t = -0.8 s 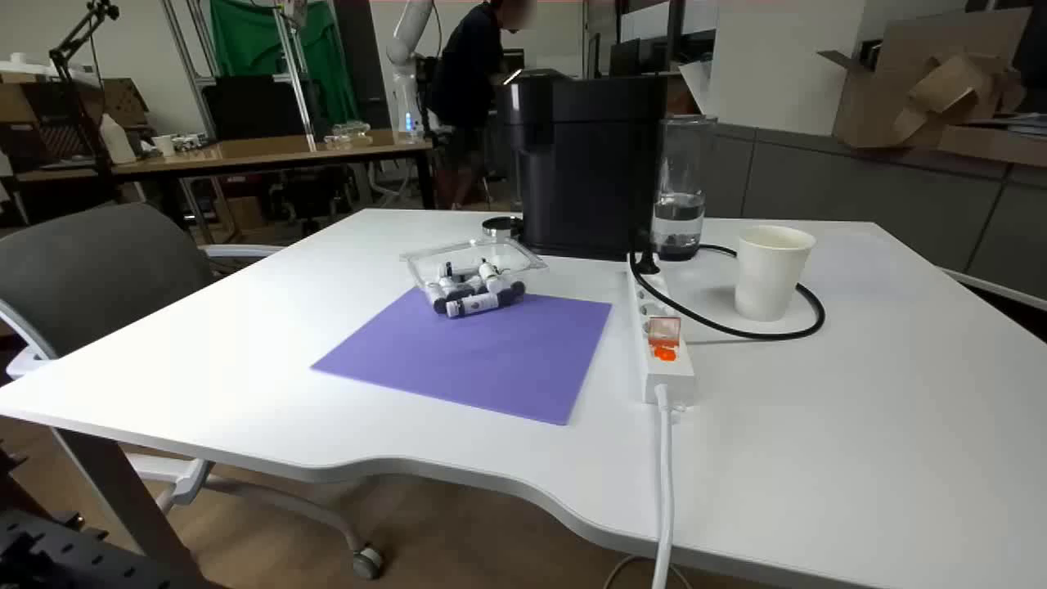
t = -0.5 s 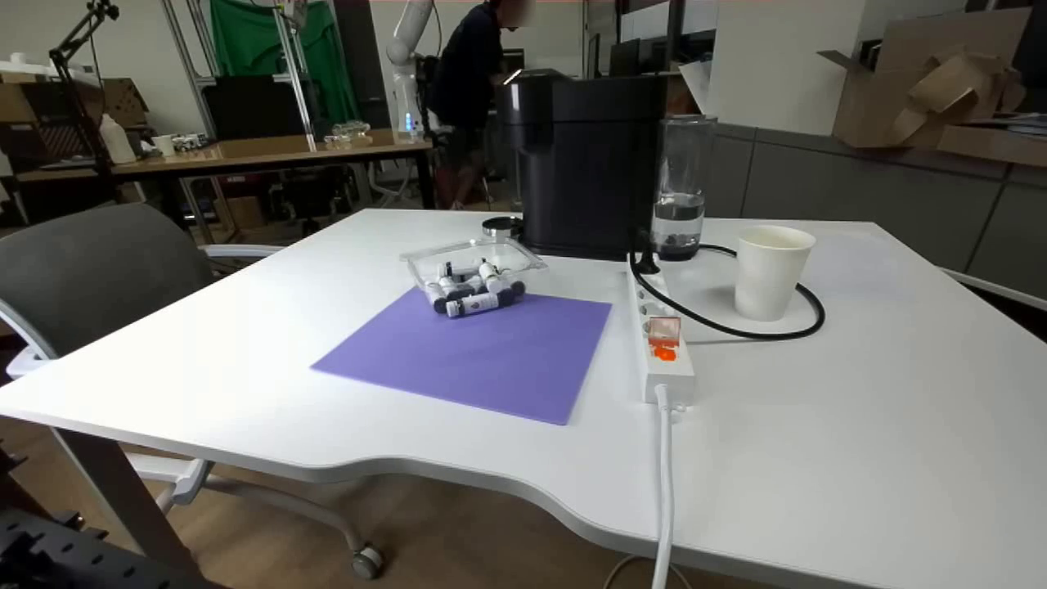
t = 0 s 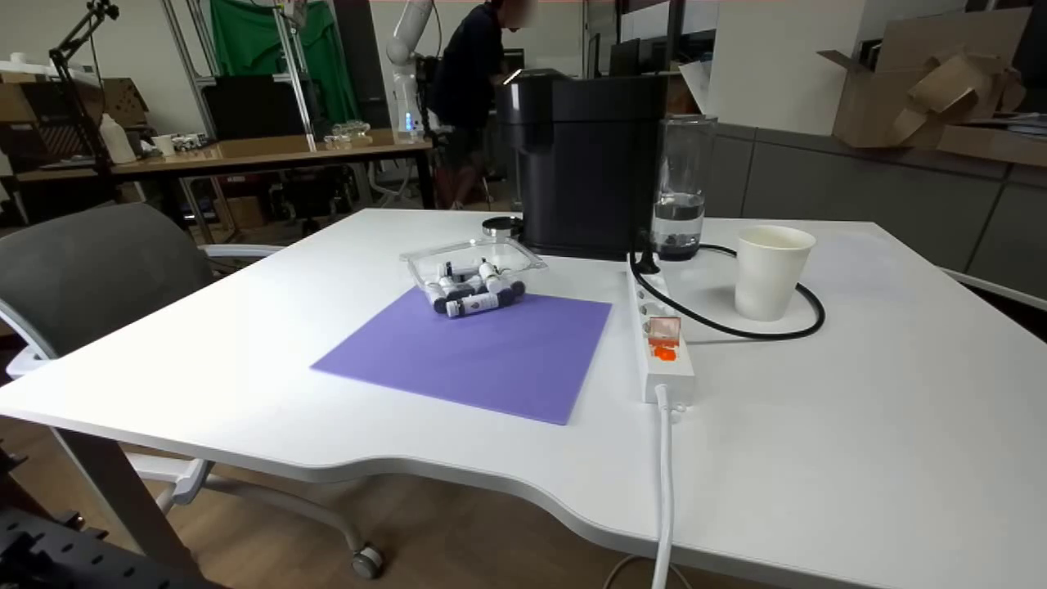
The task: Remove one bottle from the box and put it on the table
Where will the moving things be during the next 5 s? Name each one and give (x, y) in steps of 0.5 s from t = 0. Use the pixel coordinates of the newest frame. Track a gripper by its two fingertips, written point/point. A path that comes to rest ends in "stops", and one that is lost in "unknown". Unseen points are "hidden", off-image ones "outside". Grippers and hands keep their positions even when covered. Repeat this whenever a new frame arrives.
gripper: outside outside outside (516, 50)/(427, 52) (518, 92)/(448, 110) (521, 102)/(452, 120) (513, 183)/(448, 197) (507, 229)/(445, 238) (519, 243)/(459, 251) (520, 252)/(461, 263) (520, 268)/(465, 282)

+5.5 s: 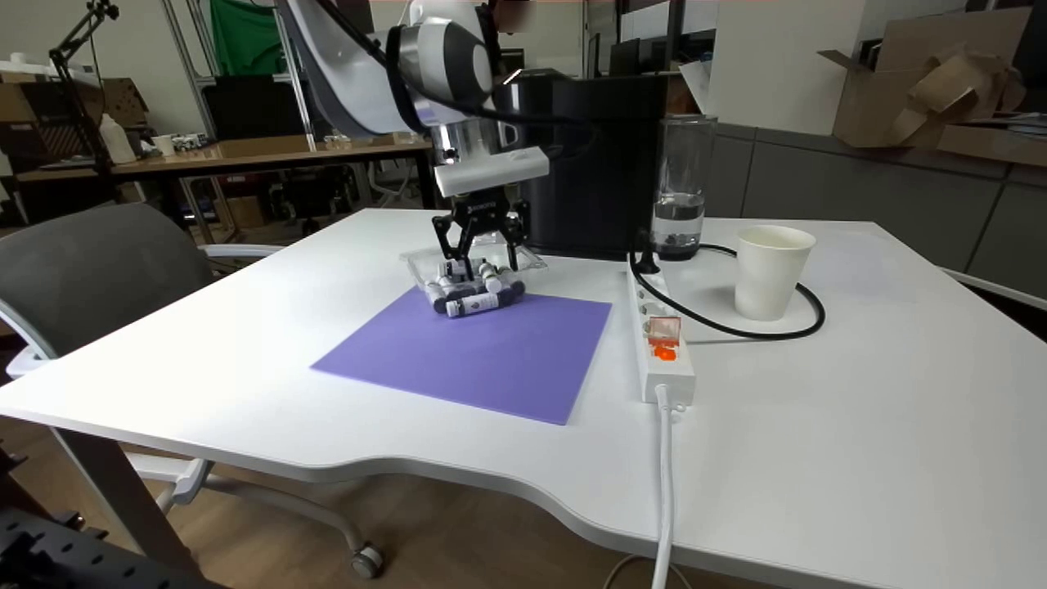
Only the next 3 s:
small white bottle with dark band: (491, 276) (490, 276) (488, 273) (478, 256) (482, 258) (509, 309) (510, 340)
gripper: (514, 268)/(475, 279) (501, 274)/(486, 278) (493, 267)/(478, 271) (472, 238)/(455, 243) (494, 254)/(474, 259) (527, 310)/(507, 313) (523, 337)/(500, 341)

